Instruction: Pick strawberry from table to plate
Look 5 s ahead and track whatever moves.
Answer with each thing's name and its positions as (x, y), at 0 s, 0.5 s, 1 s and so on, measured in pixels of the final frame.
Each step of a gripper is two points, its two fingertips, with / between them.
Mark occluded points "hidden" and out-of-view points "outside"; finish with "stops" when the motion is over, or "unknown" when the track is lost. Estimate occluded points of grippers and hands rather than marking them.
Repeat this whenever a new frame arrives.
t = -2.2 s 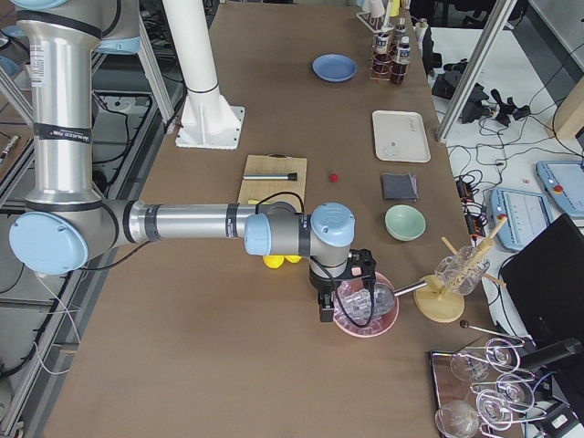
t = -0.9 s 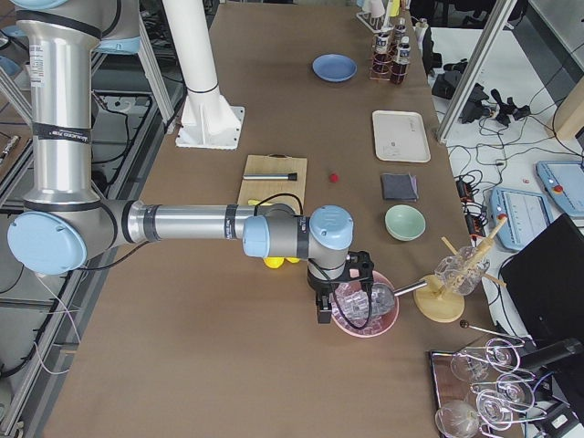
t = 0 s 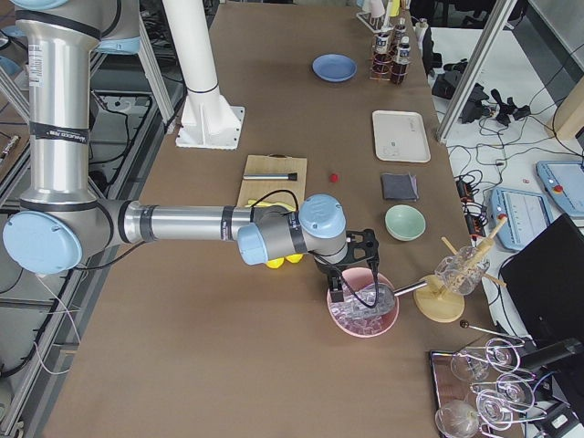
blue plate: (334, 68) (334, 68) (334, 68) (334, 68) (334, 68) (334, 68) (333, 70) (337, 79) (340, 89) (334, 106) (327, 125)
robot's left gripper: outside outside (356, 11)/(354, 17) (349, 30)/(348, 35) (343, 45)/(342, 50) (337, 55)/(336, 60) (334, 62)/(333, 64) (337, 64)/(337, 65) (337, 80)/(337, 80) (328, 106)/(328, 107) (321, 118)/(321, 119)
robot's right gripper: (335, 262)/(339, 294) (352, 228)/(361, 256) (351, 187)/(355, 212) (335, 165)/(336, 186) (335, 161)/(335, 182) (339, 158)/(340, 179) stops

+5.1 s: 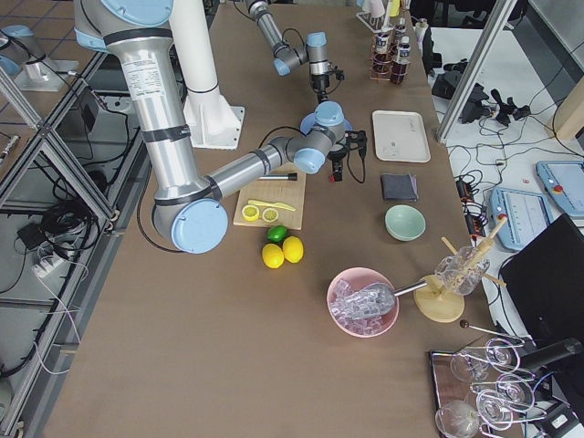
red strawberry: (334, 177) (334, 177) (334, 177) (333, 180) (333, 182) (333, 179) (334, 167) (332, 154) (327, 139) (325, 133) (325, 133)
robot's left gripper: (321, 118)/(321, 118) (327, 109)/(329, 112) (330, 96)/(333, 99) (346, 52)/(347, 55) (349, 15)/(348, 19) (345, 10)/(344, 15) (344, 10)/(343, 15) (342, 9)/(341, 13) outside/(338, 3) stops
robot's right gripper: (338, 159)/(339, 179) (332, 162)/(332, 181) (333, 166)/(332, 182) (335, 170)/(333, 185) (334, 172)/(333, 185) (333, 175)/(331, 186) (334, 170)/(333, 175) (335, 144)/(334, 150) (328, 131)/(327, 136) (322, 131)/(321, 136) (323, 129)/(322, 134)

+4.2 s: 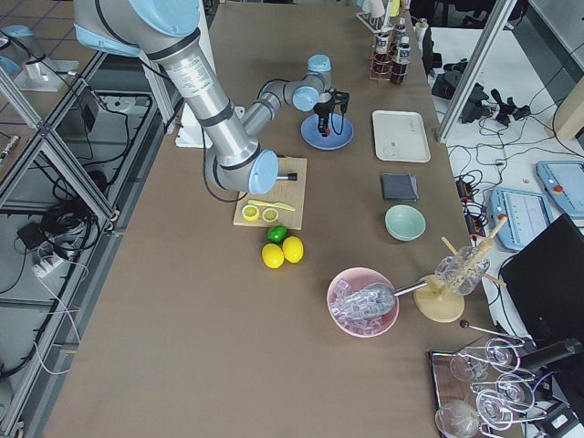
robot's left gripper: outside/(337, 1) outside outside outside outside outside outside outside outside outside outside
robot's right gripper: (325, 131)/(324, 136) (322, 130)/(321, 135) (324, 129)/(323, 135) (328, 121)/(325, 134) (348, 116)/(348, 132) (381, 146)/(385, 165) (377, 207)/(386, 233) (339, 272)/(343, 303) (330, 282)/(333, 314) (330, 278)/(332, 309) (329, 278)/(331, 309)

